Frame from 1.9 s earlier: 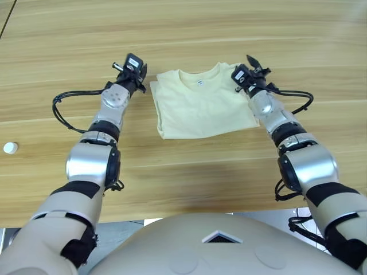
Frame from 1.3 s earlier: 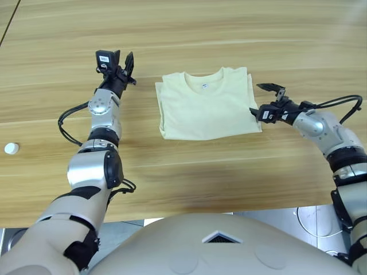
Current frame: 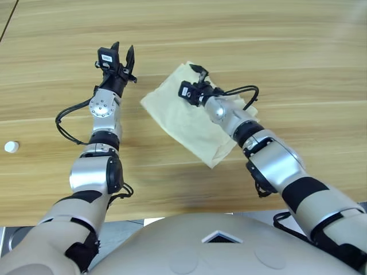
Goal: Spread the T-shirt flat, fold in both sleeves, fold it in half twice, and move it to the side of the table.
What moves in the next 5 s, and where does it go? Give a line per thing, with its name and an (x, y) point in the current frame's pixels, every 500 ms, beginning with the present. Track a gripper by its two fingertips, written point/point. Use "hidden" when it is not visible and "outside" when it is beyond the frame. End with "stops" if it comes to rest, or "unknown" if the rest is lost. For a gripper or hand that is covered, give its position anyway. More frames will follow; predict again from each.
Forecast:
pale yellow T-shirt: (200, 114) (203, 114) (206, 114) (206, 119) (204, 129) (208, 127) stops
left gripper: (119, 41)/(132, 45) (124, 43)/(138, 47) (130, 44)/(144, 49) (148, 60)/(160, 68) (176, 92)/(185, 106) (177, 109)/(183, 123) (177, 145)/(177, 166) (182, 152)/(179, 172) (186, 156)/(182, 174) (186, 163)/(184, 172) (184, 168)/(183, 172)
right gripper: (182, 87)/(189, 64) (201, 97)/(207, 74) (219, 107)/(226, 84) (229, 120)/(235, 96) (227, 130)/(234, 106) (237, 125)/(249, 99) (243, 156)/(246, 130) (249, 163)/(249, 136) (250, 163)/(247, 145) (250, 162)/(245, 153) (249, 163)/(244, 157)

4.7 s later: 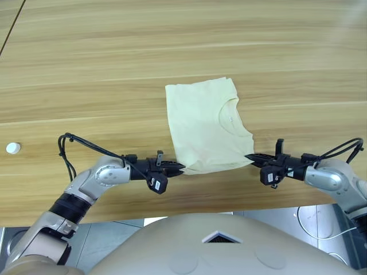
pale yellow T-shirt: (208, 127) (208, 128) (206, 137) (204, 145) (204, 131) (198, 120) (197, 112) (195, 107) (194, 103) (193, 98) (194, 99)
left gripper: (186, 167)/(184, 171) (183, 169)/(182, 172) (180, 168)/(179, 172) (176, 168)/(176, 171) (162, 124)/(164, 127) (158, 107)/(161, 109) (152, 91)/(162, 97) (158, 95)/(166, 105) (164, 99)/(171, 113) (170, 104)/(175, 120) (169, 103)/(174, 120)
right gripper: (249, 163)/(244, 156) (248, 164)/(244, 157) (249, 164)/(244, 157) (249, 163)/(244, 156) (239, 112)/(235, 105) (223, 108)/(221, 101) (220, 97)/(227, 85) (206, 96)/(214, 78) (192, 96)/(200, 71) (179, 95)/(186, 64) (184, 86)/(200, 53)

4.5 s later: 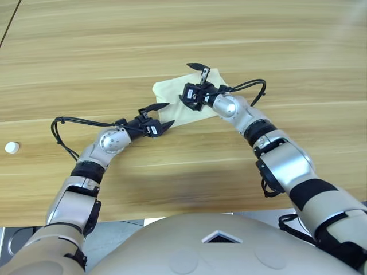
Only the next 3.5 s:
pale yellow T-shirt: (193, 98) (194, 99) (194, 102) (195, 103) (204, 92) (292, 97) (325, 111) (326, 111)
left gripper: (170, 104)/(175, 120) (169, 103)/(174, 120) (163, 97)/(172, 115) (145, 64)/(162, 86) (153, 78)/(168, 101) (146, 81)/(162, 100) (124, 76)/(141, 83) (118, 71)/(134, 69)
right gripper: (179, 95)/(186, 64) (184, 86)/(200, 53) (183, 90)/(200, 56) (176, 104)/(186, 72) (182, 95)/(189, 64) (277, 84)/(312, 78) (308, 76)/(346, 82) (276, 0)/(326, 0)

